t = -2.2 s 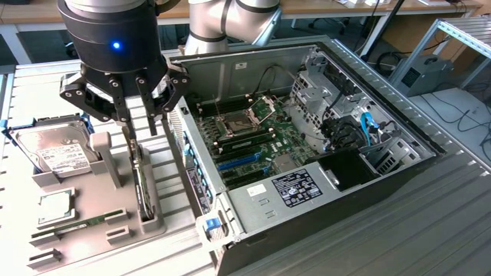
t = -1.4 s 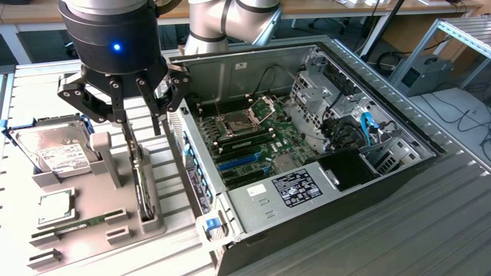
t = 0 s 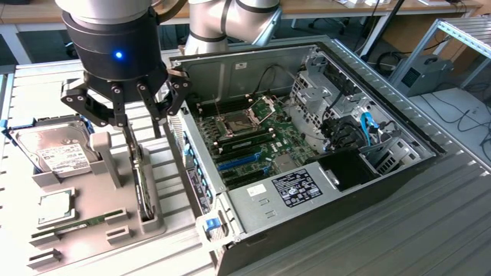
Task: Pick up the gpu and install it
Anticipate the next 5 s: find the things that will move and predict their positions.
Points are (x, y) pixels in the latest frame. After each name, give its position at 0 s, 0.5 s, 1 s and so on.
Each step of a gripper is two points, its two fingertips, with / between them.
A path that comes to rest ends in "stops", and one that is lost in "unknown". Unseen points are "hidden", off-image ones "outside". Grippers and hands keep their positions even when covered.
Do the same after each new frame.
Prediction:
gripper: (157, 135)/(132, 139) (156, 134)/(132, 138) (156, 135)/(132, 139) (156, 137)/(132, 141) (155, 140)/(131, 144) (155, 142)/(131, 147) (155, 144)/(132, 148) (155, 145)/(132, 150) (155, 147)/(132, 152) (155, 149)/(132, 153) (155, 151)/(132, 156)

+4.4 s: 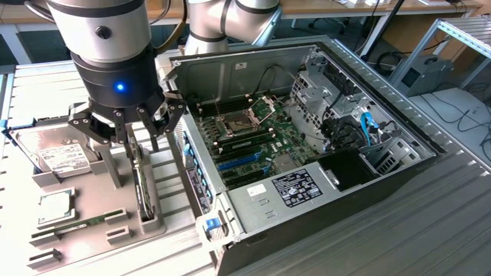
gripper: (155, 149)/(132, 153) (155, 151)/(132, 155) (154, 153)/(132, 158) (154, 155)/(132, 160) (154, 158)/(132, 162) (153, 160)/(131, 164) (151, 162)/(129, 167) (150, 164)/(129, 169) (150, 167)/(129, 171) (148, 168)/(128, 172) (147, 176)/(128, 180)

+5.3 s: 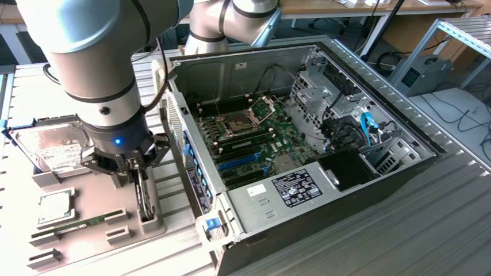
graphics card: (141, 184) (139, 182) (138, 181) (137, 179) (137, 178) (136, 177) (136, 176) (136, 175) stops
gripper: (143, 177)/(133, 179) (142, 176)/(133, 178) (141, 170)/(131, 172) (140, 168)/(130, 170) (140, 167)/(130, 169) (140, 166)/(129, 168) (140, 165)/(129, 167) (140, 164)/(130, 166) stops

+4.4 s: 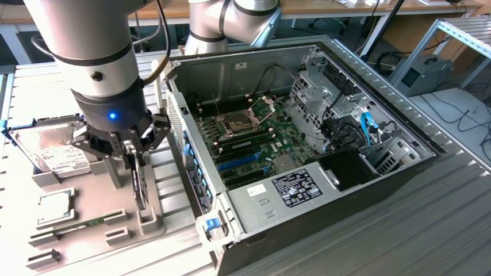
graphics card: (137, 173) (137, 172) (136, 170) (136, 169) (136, 167) (136, 166) (136, 164) (135, 162) (135, 160) (135, 159) (135, 156)
gripper: (141, 162)/(131, 165) (141, 161)/(131, 163) (141, 160)/(130, 162) (141, 157)/(130, 159) (140, 156)/(130, 158) (140, 154)/(129, 157) (140, 153)/(129, 155) (140, 151)/(129, 153) (140, 149)/(129, 151) (139, 147)/(128, 149) (139, 145)/(128, 147)

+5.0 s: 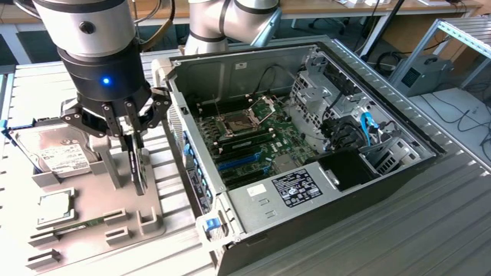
graphics card: (135, 156) (134, 154) (134, 152) (134, 151) (134, 149) (134, 147) (134, 144) (136, 142) (137, 140) (139, 137) (141, 135)
gripper: (139, 145)/(128, 147) (139, 142)/(127, 145) (139, 140)/(127, 142) (139, 138)/(127, 141) (139, 137)/(127, 139) (139, 135)/(127, 137) (139, 132)/(127, 135) (140, 130)/(128, 132) (141, 128)/(129, 130) (142, 126)/(130, 128) (144, 123)/(132, 125)

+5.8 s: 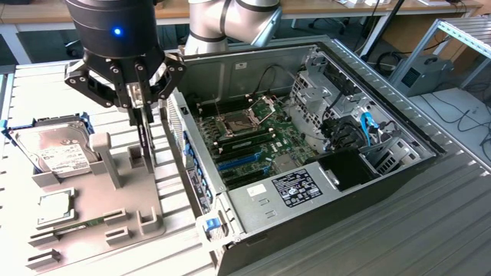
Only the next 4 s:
graphics card: (143, 130) (147, 128) (150, 125) (153, 123) (156, 120) (158, 117) (161, 114) (165, 111) (170, 107)
gripper: (148, 119)/(136, 121) (152, 117)/(140, 119) (153, 115)/(141, 117) (157, 113)/(145, 115) (159, 110)/(147, 112) (161, 107)/(149, 109) (164, 103)/(152, 105) (168, 100)/(156, 102) (173, 98)/(161, 99)

